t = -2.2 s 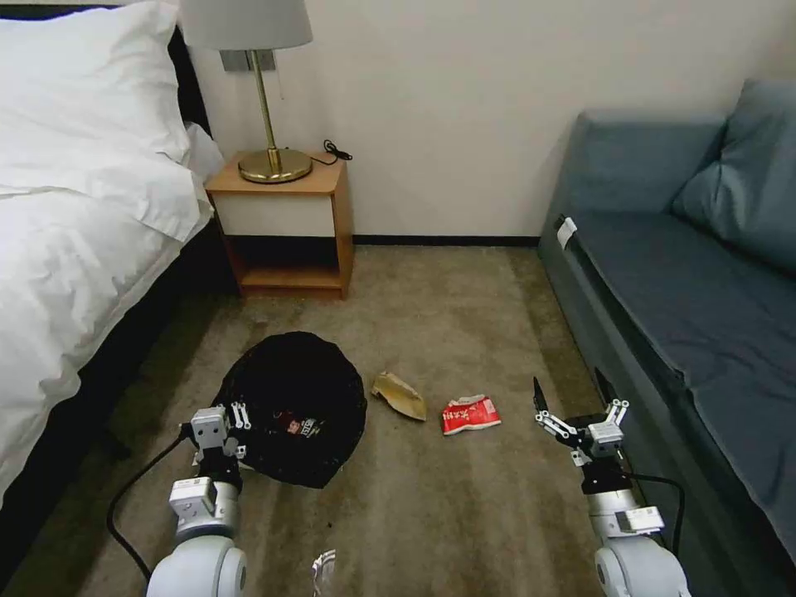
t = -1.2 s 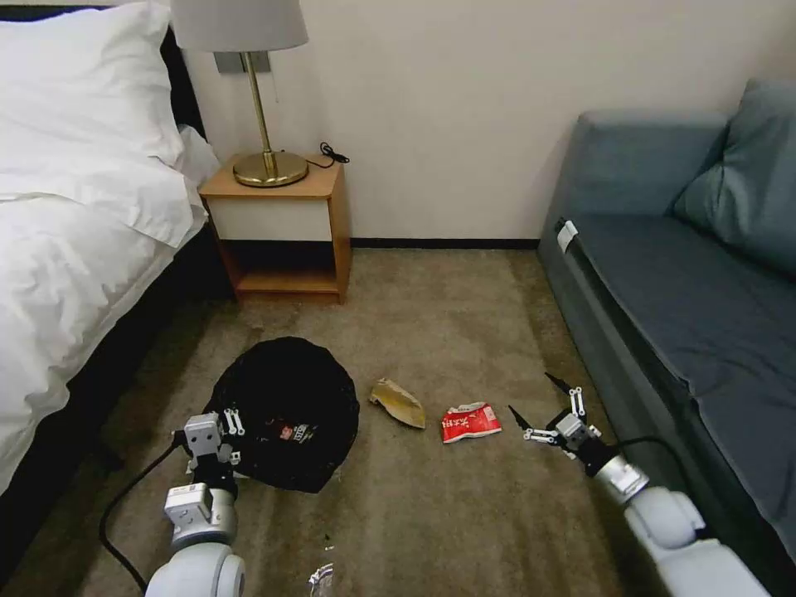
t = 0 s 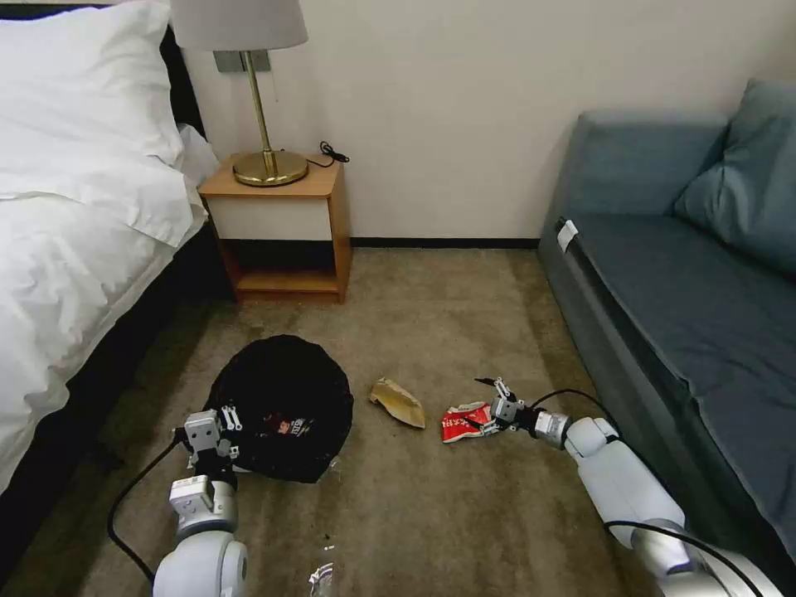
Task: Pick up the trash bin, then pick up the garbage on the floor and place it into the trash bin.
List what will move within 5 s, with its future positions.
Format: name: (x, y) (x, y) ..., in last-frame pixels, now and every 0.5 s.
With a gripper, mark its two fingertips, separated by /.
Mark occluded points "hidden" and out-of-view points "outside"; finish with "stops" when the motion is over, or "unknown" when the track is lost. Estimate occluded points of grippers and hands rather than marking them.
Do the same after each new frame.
trash bin with black liner: (277, 408) (272, 408) (264, 408) (264, 410) (263, 409) (262, 407) (265, 413) (267, 422) (284, 415) (300, 409) (298, 405)
crushed red and white paper cup: (470, 422) (470, 422) (470, 422) (470, 422) (468, 422) (466, 422) (459, 388) (454, 346) (389, 340) (323, 333) (297, 370)
robot's left gripper: (220, 389)/(224, 388) (216, 390)/(220, 389) (205, 392)/(208, 391) (205, 394)/(209, 393) (200, 392)/(204, 391) (203, 391)/(207, 390) (207, 394)/(210, 393) (215, 407)/(219, 407) (235, 396)/(238, 395) (246, 390)/(249, 389) (246, 386)/(249, 385)
robot's right gripper: (479, 381)/(465, 419) (482, 389)/(473, 427) (483, 395)/(470, 431) (481, 394)/(466, 428) (475, 406)/(464, 429) (472, 415)/(470, 419) (467, 398)/(467, 398) (466, 347)/(465, 347) (389, 329)/(389, 329) (340, 343)/(340, 343) (314, 373)/(314, 373)

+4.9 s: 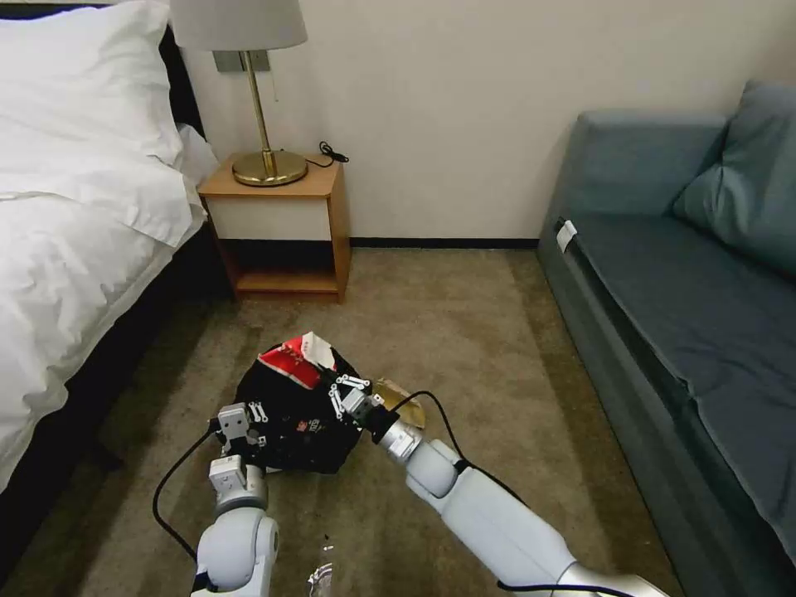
trash bin with black liner: (298, 405) (297, 404) (282, 405) (266, 403) (259, 406) (253, 406) stops
crushed red and white paper cup: (297, 359) (296, 414) (289, 422) (273, 419) (270, 419) (265, 418) stops
robot's left gripper: (247, 388)/(250, 387) (242, 386)/(245, 385) (231, 388)/(234, 388) (208, 384)/(211, 383) (200, 392)/(204, 391) (188, 390)/(191, 389) stops
robot's right gripper: (317, 367)/(317, 367) (308, 393)/(299, 404) (322, 346)/(293, 377) (389, 313)/(348, 344) (422, 320)/(387, 348) (416, 354)/(392, 385) (416, 372)/(395, 404) (420, 383)/(398, 414) (414, 388)/(392, 417) (415, 404)/(402, 420) (407, 410)/(406, 412)

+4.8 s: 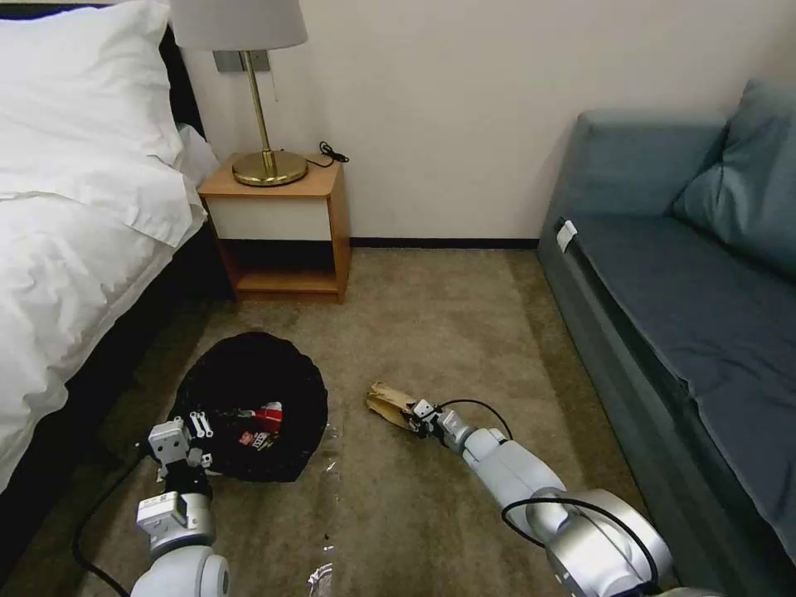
trash bin with black liner: (249, 407) (250, 408) (255, 407) (261, 406) (265, 405) (271, 402) (273, 400) (267, 399) (276, 389) (294, 362) (289, 369)
crushed red and white paper cup: (260, 418) (261, 419) (266, 420) (270, 420) (274, 420) hidden hidden hidden (289, 405) (315, 373) (314, 376)
crumpled brown paper bag: (394, 407) (399, 403) (365, 372) (332, 341) (299, 325) (279, 364) (269, 395) (264, 408) (273, 395) (296, 369) (297, 375)
robot's left gripper: (187, 393)/(191, 392) (188, 395)/(192, 394) (199, 395)/(202, 394) (200, 397)/(204, 396) (206, 393)/(210, 392) (213, 390)/(216, 389) (214, 385)/(218, 384) (210, 387)/(213, 386) (221, 378)/(225, 377) (237, 356)/(239, 354) (234, 370)/(236, 368)
robot's right gripper: (410, 406)/(403, 414) (409, 407)/(409, 407) (420, 345)/(420, 345) (381, 302)/(381, 302) (317, 343)/(317, 343) (297, 385)/(297, 385) (296, 390)/(287, 400) (310, 352)/(279, 383) (468, 287)/(424, 305) (598, 357)/(546, 365) (611, 385)/(556, 393)

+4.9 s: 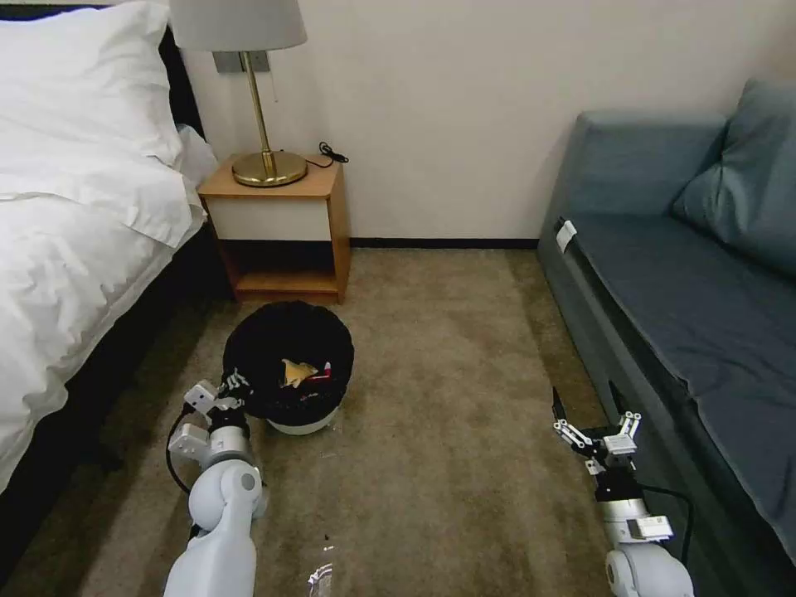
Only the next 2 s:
trash bin with black liner: (289, 367) (289, 377) (285, 380) (282, 384) (280, 387)
crushed red and white paper cup: (315, 374) (313, 382) (310, 384) (307, 386) (305, 388)
crumpled brown paper bag: (297, 373) (296, 382) (292, 385) (288, 388) (285, 391)
robot's left gripper: (233, 366)/(235, 364) (236, 376)/(238, 374) (227, 383)/(244, 366) (200, 380)/(242, 354) (185, 383)/(246, 377)
robot's right gripper: (610, 385)/(555, 392) (613, 391)/(557, 398) (615, 394)/(558, 402) (612, 381)/(555, 388) (642, 367)/(579, 364)

